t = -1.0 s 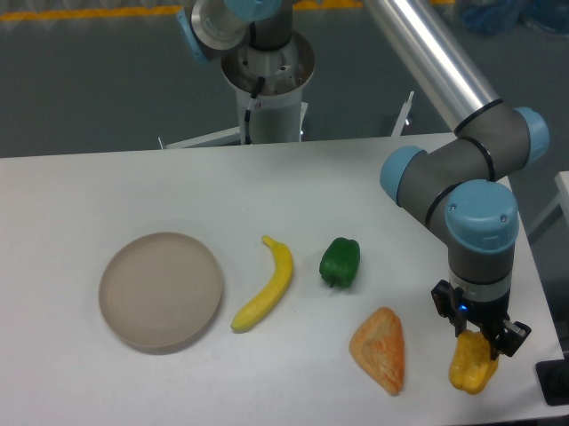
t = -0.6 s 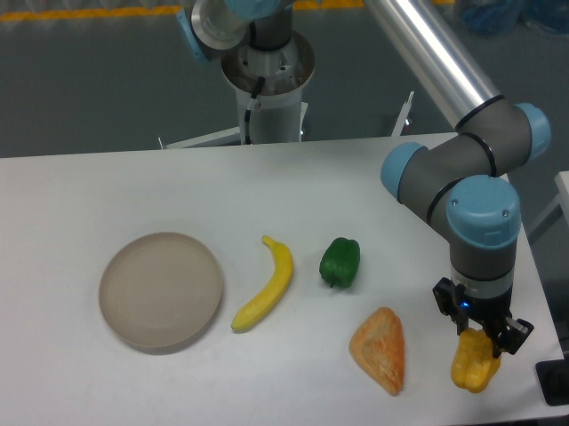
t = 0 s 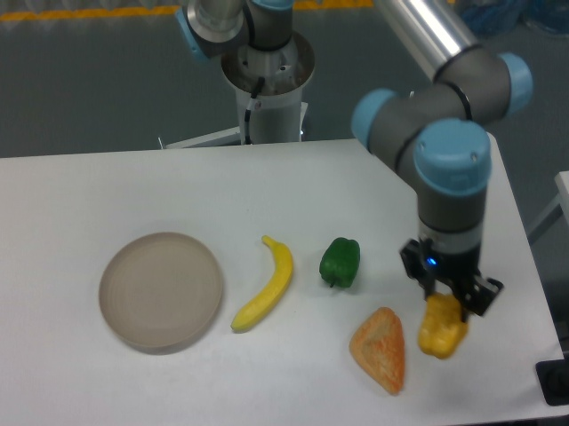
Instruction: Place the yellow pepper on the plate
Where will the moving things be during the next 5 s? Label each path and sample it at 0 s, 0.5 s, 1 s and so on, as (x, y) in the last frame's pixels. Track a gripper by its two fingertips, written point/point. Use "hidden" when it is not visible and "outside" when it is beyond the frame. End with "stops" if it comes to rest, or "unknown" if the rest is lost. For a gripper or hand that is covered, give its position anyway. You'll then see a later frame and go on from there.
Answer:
yellow pepper: (443, 326) (328, 287) (214, 288) (184, 286) (174, 284) stops
gripper: (462, 318)/(439, 305) (341, 270)/(317, 260) (227, 272)/(205, 268) (190, 273)/(170, 268) (183, 271)/(164, 266) (188, 272)/(169, 267) (186, 273)/(167, 267) (196, 273)/(152, 260) (205, 262)/(157, 251) (339, 247)/(289, 237) (418, 239)/(368, 224)

